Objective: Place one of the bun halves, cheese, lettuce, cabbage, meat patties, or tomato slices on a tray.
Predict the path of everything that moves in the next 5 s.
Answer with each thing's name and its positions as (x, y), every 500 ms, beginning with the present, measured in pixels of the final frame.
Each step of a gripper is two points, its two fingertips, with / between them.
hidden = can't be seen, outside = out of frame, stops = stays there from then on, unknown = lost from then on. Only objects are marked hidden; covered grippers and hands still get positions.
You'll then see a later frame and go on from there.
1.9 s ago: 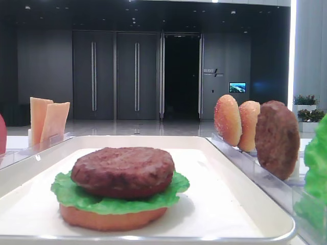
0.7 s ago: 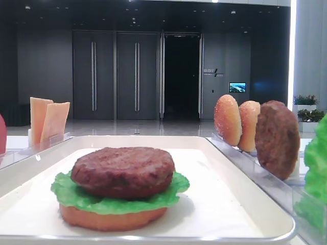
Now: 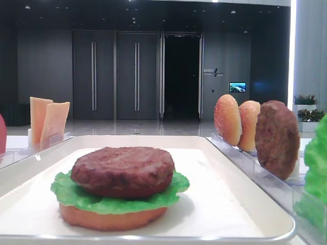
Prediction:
robot's left gripper: outside outside outside outside outside outside outside/(22, 88) (29, 85)/(53, 84) (47, 83)/(71, 81) (51, 97)/(75, 95) (54, 108)/(78, 107)

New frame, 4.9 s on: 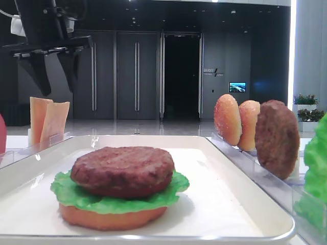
orange cheese slice: (54, 127) (54, 127) (54, 127) (52, 127) (47, 125) (41, 115) (37, 97) (35, 78) (62, 69) (76, 59) (62, 58)
robot's left gripper: (53, 105)/(76, 104) (55, 116)/(78, 115) (49, 125)/(73, 124) (54, 124)/(59, 125) (52, 125)/(54, 125) (43, 113)/(44, 113) (35, 86)/(36, 86) (37, 79)/(39, 79) (68, 72)/(70, 72) (77, 61)/(79, 61) (63, 61)/(64, 61)

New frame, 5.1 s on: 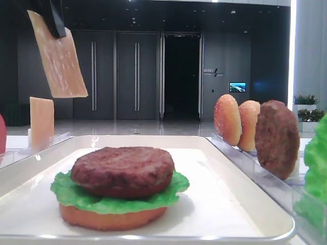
orange cheese slice: (59, 58) (101, 68) (134, 92) (147, 108) (147, 125) (153, 141) (151, 150) (150, 154) stops
robot's left gripper: (64, 66)/(66, 65) (112, 71)/(114, 70) (144, 98)/(146, 97) (157, 114)/(159, 113) (151, 135)/(153, 134) (143, 140)/(161, 131) (136, 143)/(163, 131) (104, 124)/(131, 114) (50, 111)/(94, 100) (12, 54)/(53, 49) (7, 42)/(48, 38)

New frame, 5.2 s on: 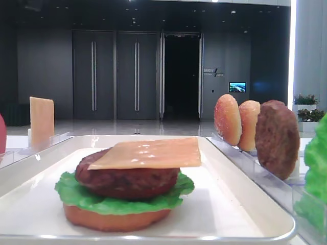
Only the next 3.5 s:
robot's left gripper: outside/(31, 42) outside outside outside stops

